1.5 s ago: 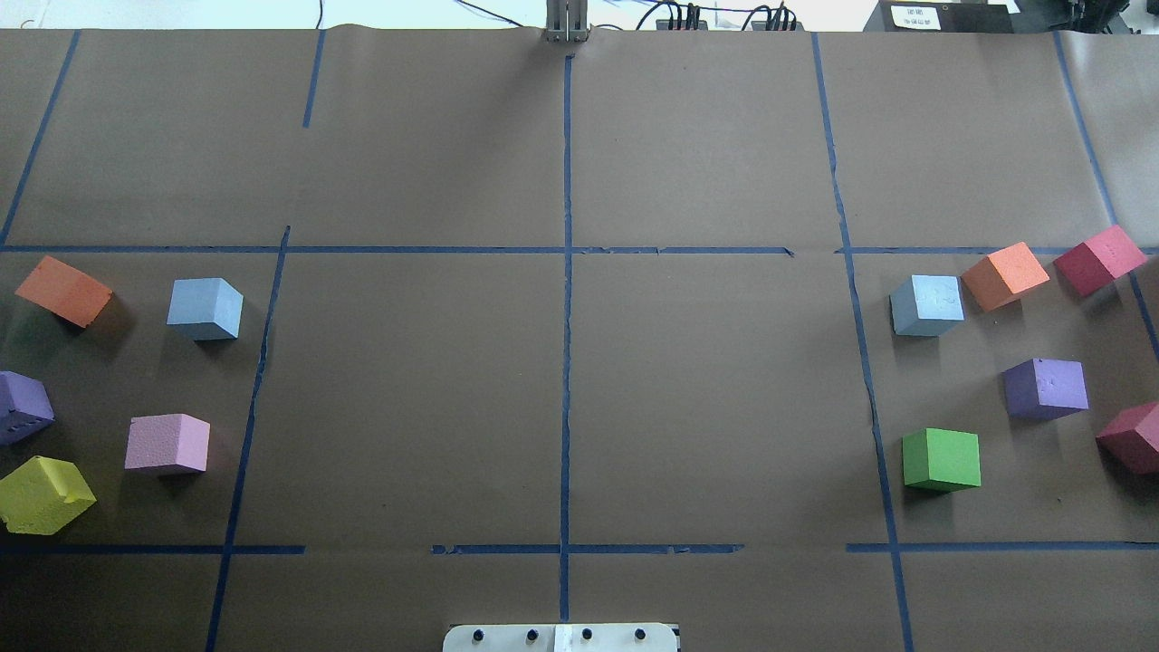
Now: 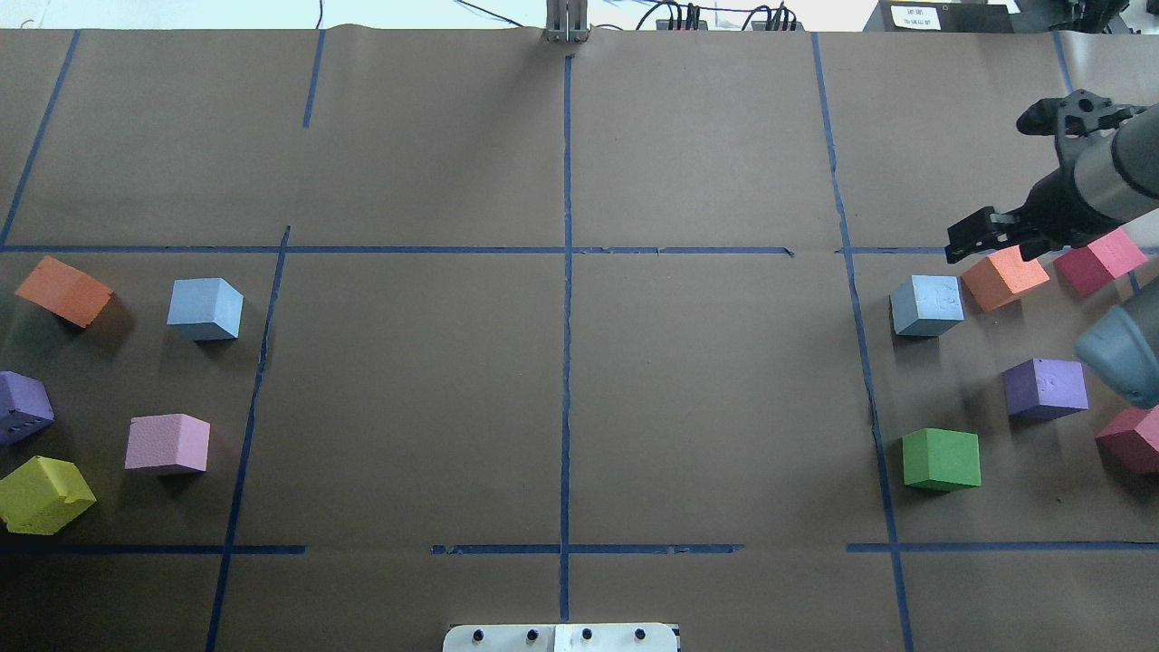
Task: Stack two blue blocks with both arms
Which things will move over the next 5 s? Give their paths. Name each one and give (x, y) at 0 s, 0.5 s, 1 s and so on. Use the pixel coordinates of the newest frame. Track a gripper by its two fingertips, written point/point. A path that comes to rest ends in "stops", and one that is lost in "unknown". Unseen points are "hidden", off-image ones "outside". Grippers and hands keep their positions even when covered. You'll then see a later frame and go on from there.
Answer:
light blue block: (927, 304) (927, 304) (927, 304) (927, 304) (923, 303) (861, 279) (749, 285) (633, 294) (565, 300) stops
robot's right gripper: (953, 256)/(1022, 253) (909, 285)/(978, 280) (902, 306)/(969, 301) (901, 314)/(967, 308) (899, 317)/(957, 311) (848, 287)/(884, 284) (677, 275)/(714, 278) (555, 292)/(592, 298) (542, 304)/(592, 310) (514, 282)/(581, 290) (595, 222)/(670, 224)

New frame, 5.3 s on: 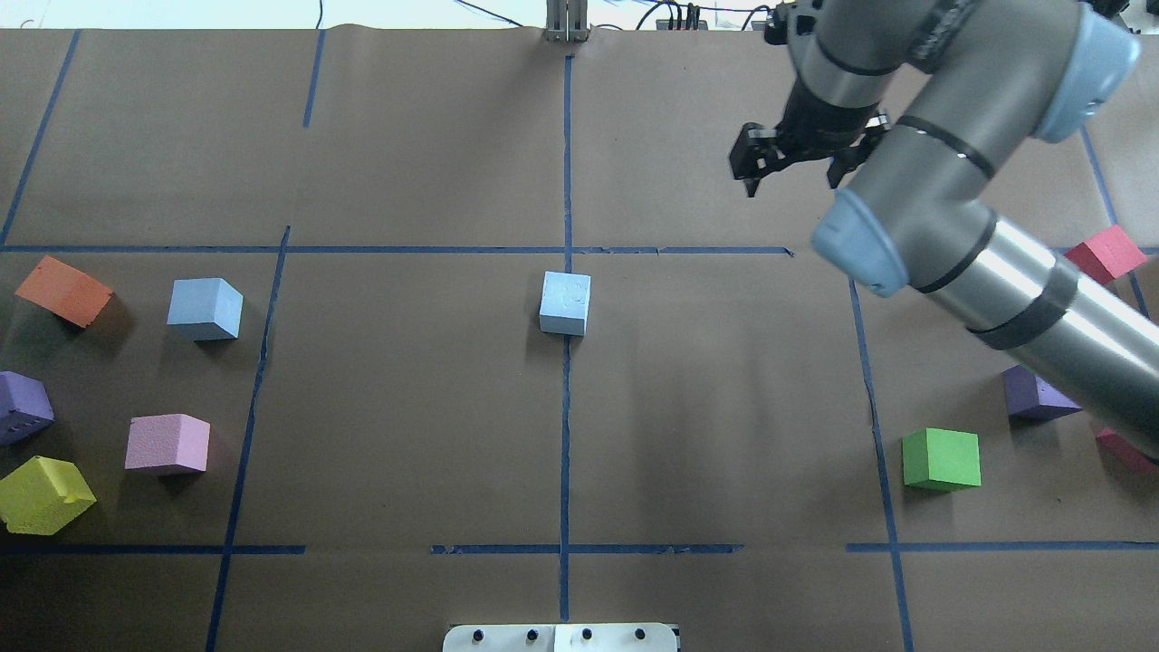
light blue block: (205, 308) (205, 308) (205, 308) (205, 308) (205, 308) (205, 308) (205, 308) (222, 300) (322, 267) (465, 250) (550, 257)
robot's left gripper: outside outside outside outside/(34, 265) (136, 281)/(201, 286) (162, 293)/(227, 293) (176, 308)/(239, 310) (200, 309)/(244, 312) (288, 262)/(327, 265) (464, 240)/(504, 245) (544, 263)/(584, 270)
robot's right gripper: (747, 193)/(823, 185) (1009, 200)/(1077, 177) outside outside stops

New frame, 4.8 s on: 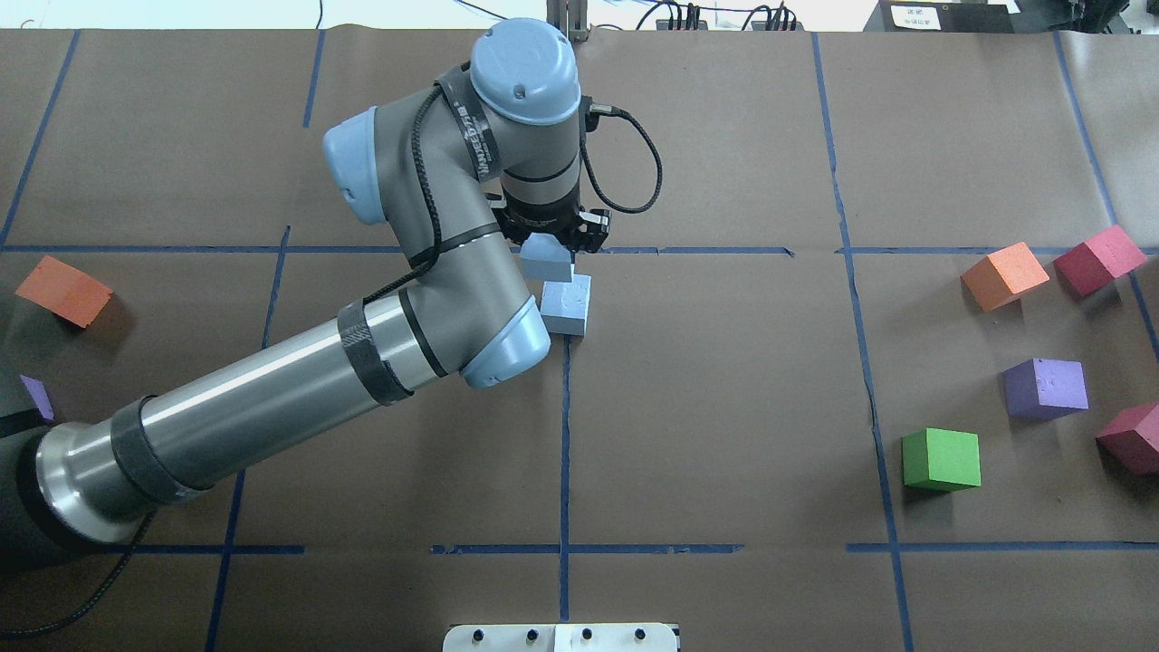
light blue block: (547, 252) (553, 264) (560, 276) stops
robot's left gripper: (527, 249)/(567, 255) (547, 272)/(586, 279) (543, 279)/(582, 287) (533, 280)/(600, 293) (518, 235)/(591, 246) (346, 205)/(415, 227) (12, 173)/(74, 205) outside outside outside outside

